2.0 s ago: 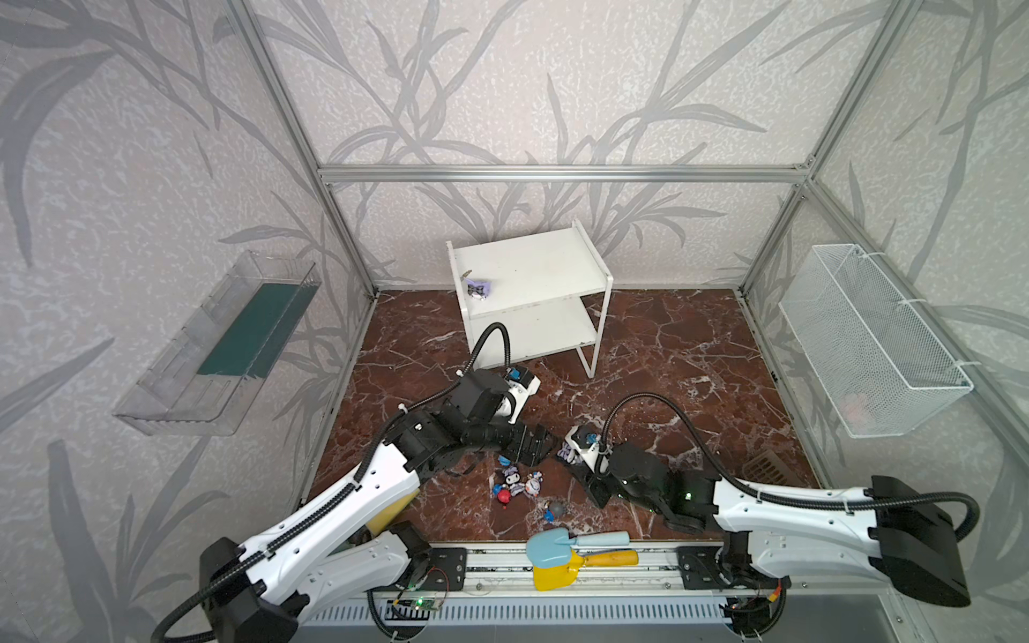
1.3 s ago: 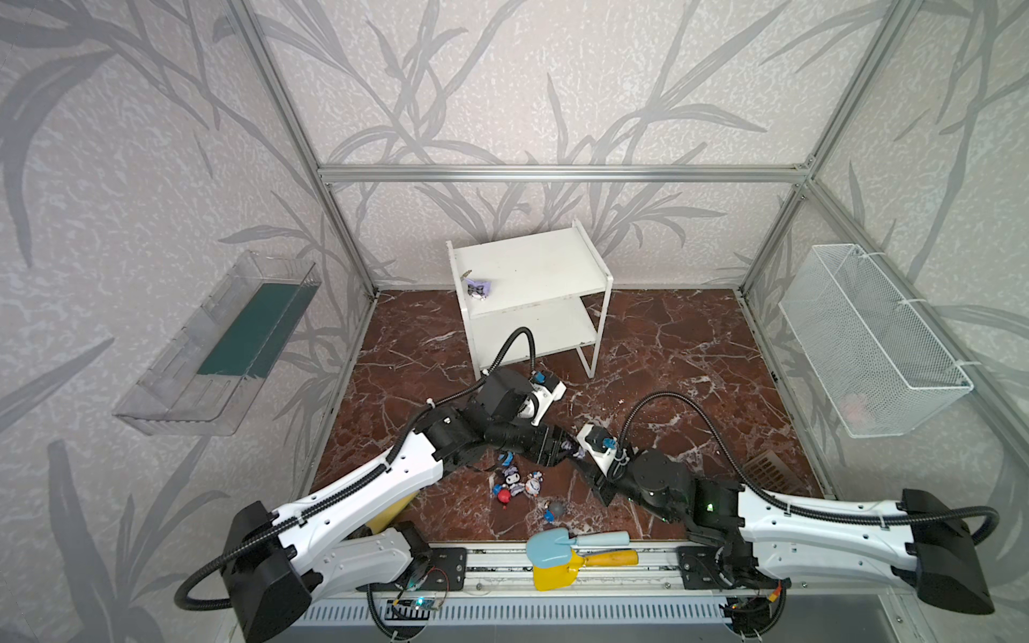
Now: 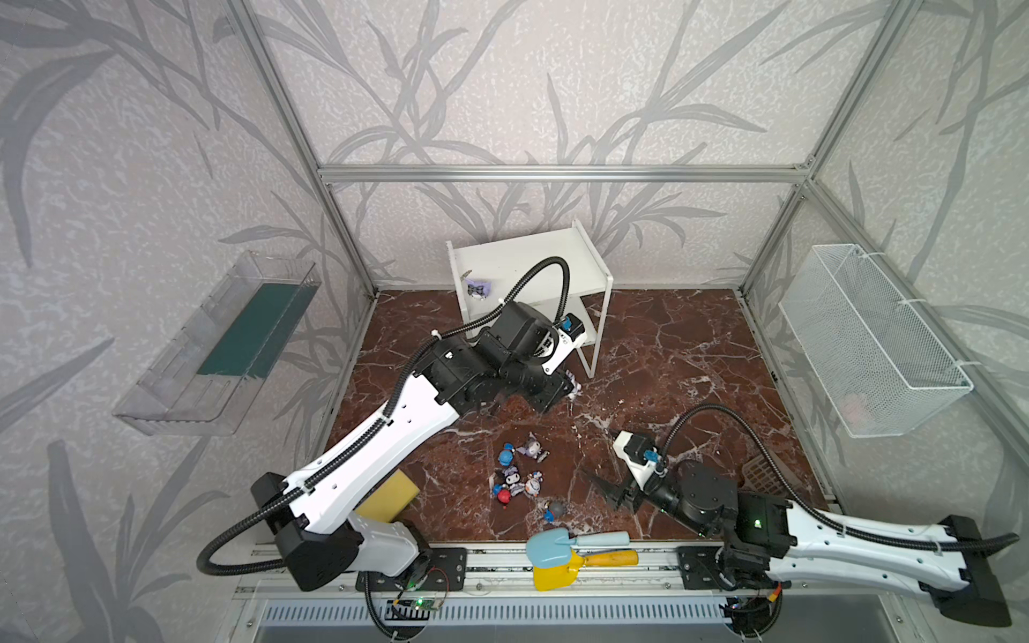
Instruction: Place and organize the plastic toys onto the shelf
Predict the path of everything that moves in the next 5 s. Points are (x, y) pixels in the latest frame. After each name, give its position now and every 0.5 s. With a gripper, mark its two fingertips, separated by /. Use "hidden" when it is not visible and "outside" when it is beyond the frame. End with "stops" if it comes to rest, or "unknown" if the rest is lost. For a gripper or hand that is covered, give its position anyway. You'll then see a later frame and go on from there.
black-eared purple figurine: (569, 386) hidden hidden hidden hidden hidden hidden hidden hidden hidden (513, 283)
left gripper: (572, 383)/(566, 391) (566, 329)/(559, 337) (553, 300)/(546, 308) (542, 294)/(536, 302) (531, 288)/(525, 295) (525, 284)/(517, 291) (526, 281)/(517, 289) (527, 279)/(516, 288) (530, 283)/(507, 282) (523, 290)/(498, 288) (507, 330)/(483, 328)
right gripper: (582, 473)/(611, 447) (599, 481)/(628, 449) (600, 488)/(628, 450) (596, 487)/(624, 448) (591, 485)/(621, 446) (588, 484)/(619, 445) (588, 483)/(619, 445) (588, 482)/(619, 445) (587, 483)/(616, 445) (581, 484)/(606, 447) (565, 490)/(583, 455)

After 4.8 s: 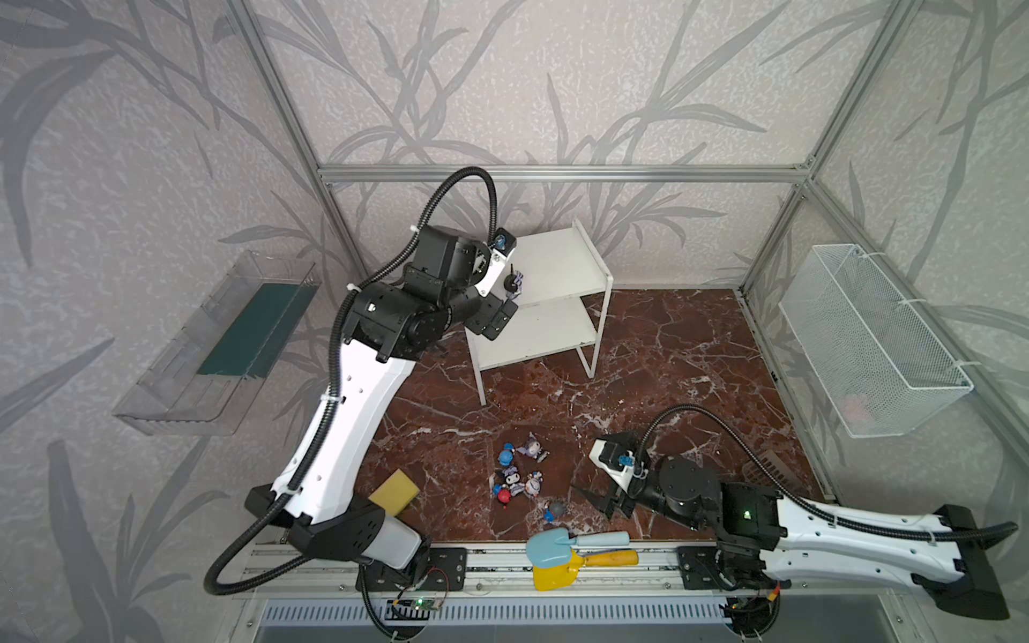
purple-hooded figurine: (532, 448) (532, 448) (532, 448) (532, 448) (532, 446) (535, 440) (537, 437) (531, 436) (508, 422) (486, 419) (480, 424)
left gripper: (516, 304)/(490, 301) (489, 381)/(469, 383) (494, 413)/(474, 412) (495, 416)/(478, 418) (506, 414)/(492, 424) (520, 421)/(509, 435) (537, 431)/(529, 445) (534, 431)/(529, 440) (512, 418)/(506, 426) (491, 416)/(484, 421) (485, 422)/(478, 426)
right gripper: (572, 485)/(597, 452) (551, 500)/(556, 463) (539, 468)/(542, 440) (532, 463)/(535, 442) (532, 456)/(536, 445) (533, 450)/(538, 441) (535, 447)/(542, 437) (529, 450)/(539, 432) (520, 454)/(540, 424) (523, 415)/(544, 375) (507, 369)/(532, 328)

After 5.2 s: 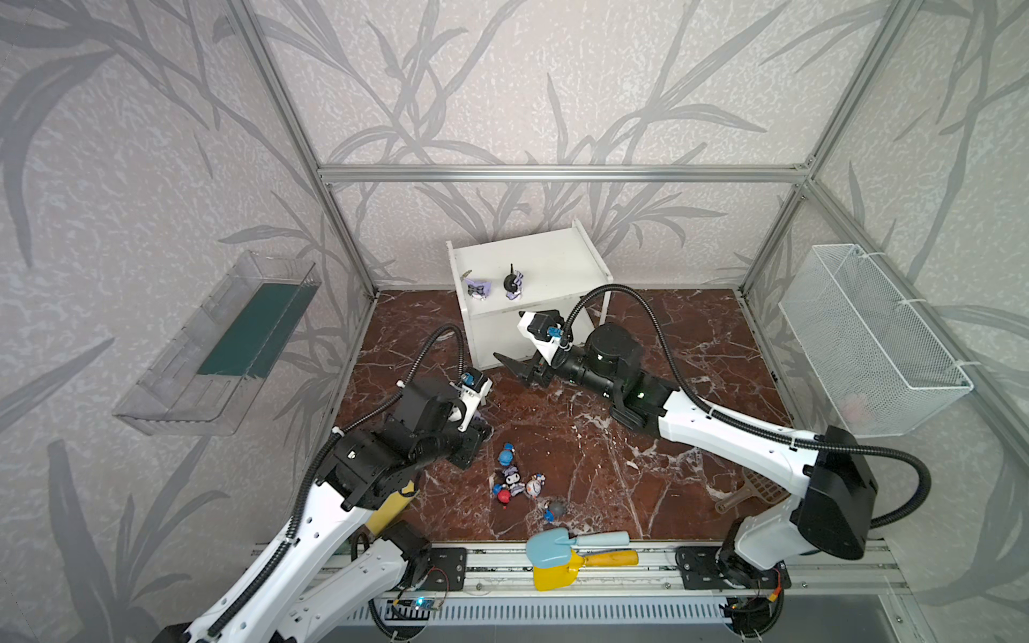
right gripper: (494, 355)/(523, 317) (490, 331)/(519, 299) (489, 325)/(515, 292) (484, 326)/(512, 291) (481, 324)/(510, 289) (484, 322)/(511, 288) (489, 317)/(515, 284) (501, 310)/(526, 280) (499, 303)/(526, 276) (494, 306)/(521, 277) (491, 309)/(516, 279)

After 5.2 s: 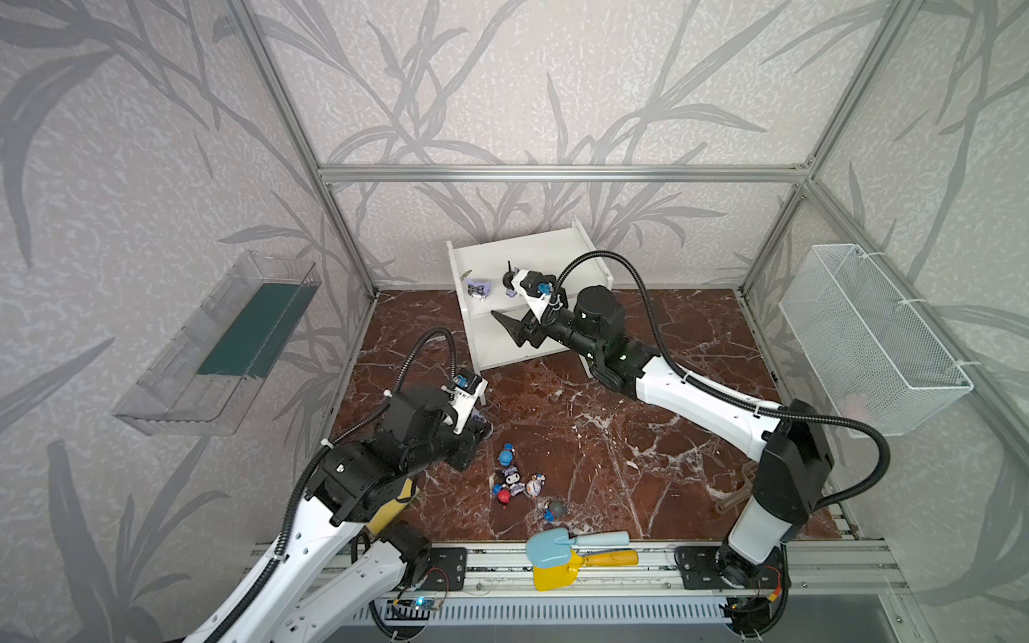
purple-hooded figurine: (479, 421) (478, 421) (478, 421) (479, 420) (492, 416) (513, 395) (537, 350) hidden hidden (540, 381) (542, 401)
left gripper: (486, 423)/(478, 426) (484, 423)/(476, 426) (484, 423)/(476, 426) (485, 422)/(477, 425) (498, 419)/(491, 424) (519, 399)/(513, 406) (542, 350)/(537, 359) (554, 318)/(549, 326) (556, 317)/(551, 325) (544, 371)/(539, 379) (543, 400)/(538, 408)
right gripper: (489, 310)/(514, 280) (484, 315)/(510, 283) (482, 319)/(509, 287) (498, 325)/(525, 296) (549, 344)/(569, 308) (571, 386)/(581, 340) (577, 408)/(596, 365) (586, 414)/(610, 376) (586, 408)/(607, 370) (587, 386)/(591, 350) (562, 392)/(563, 361)

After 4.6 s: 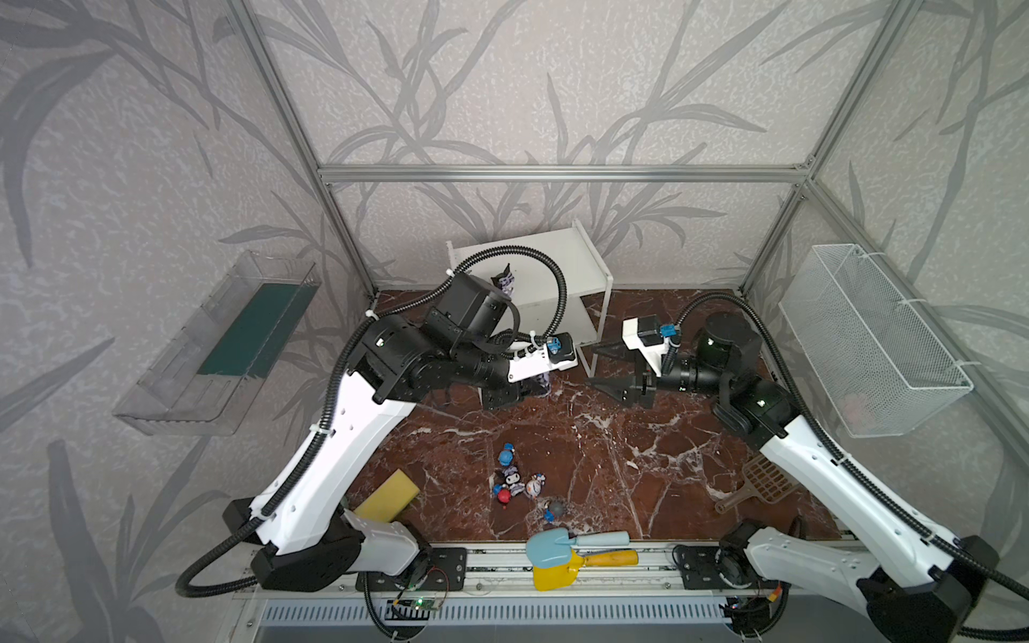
purple-hooded figurine: (540, 381) (542, 403) (540, 412) (539, 403) (539, 357) (531, 299) (532, 281) stops
left gripper: (542, 379)/(537, 387) (543, 403)/(539, 412) (540, 411)/(535, 420) (533, 409)/(533, 424) (509, 408)/(521, 437) (489, 412)/(506, 433) (488, 409)/(506, 429) stops
right gripper: (587, 383)/(588, 347) (558, 394)/(559, 363) (543, 404)/(544, 386) (542, 392)/(543, 384) (545, 343)/(545, 335) (538, 289)/(538, 282) (540, 270)/(541, 264) (543, 267)/(544, 261) (543, 270)/(545, 264) (543, 274)/(545, 265) (544, 285)/(548, 272)

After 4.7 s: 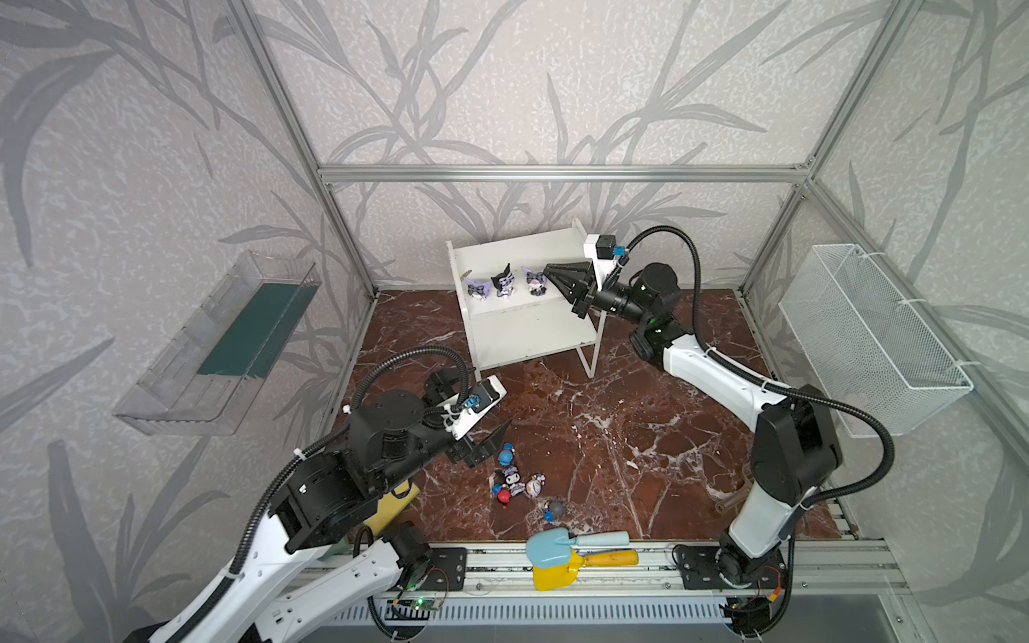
black and white figurine: (511, 479) (511, 479) (511, 479) (511, 479) (511, 479) (511, 479) (511, 479) (511, 478) (514, 469) (529, 444) (549, 428)
left gripper: (492, 405)/(511, 424) (491, 405)/(511, 424) (491, 404)/(510, 423) (490, 403)/(510, 423) (478, 426)/(496, 442) (478, 440)/(494, 451) (481, 448)/(496, 457) (489, 447)/(504, 459) (492, 446)/(507, 457) (501, 440)/(515, 449) (518, 432)/(533, 444)
right gripper: (543, 275)/(545, 265) (544, 291)/(549, 276) (546, 307)/(554, 288) (547, 323)/(558, 299) (533, 454)/(543, 426) (519, 484)/(526, 458) (508, 486)/(512, 466) (508, 483)/(513, 471) (510, 473)/(517, 465) (525, 451)/(532, 442) (547, 439)/(555, 429)

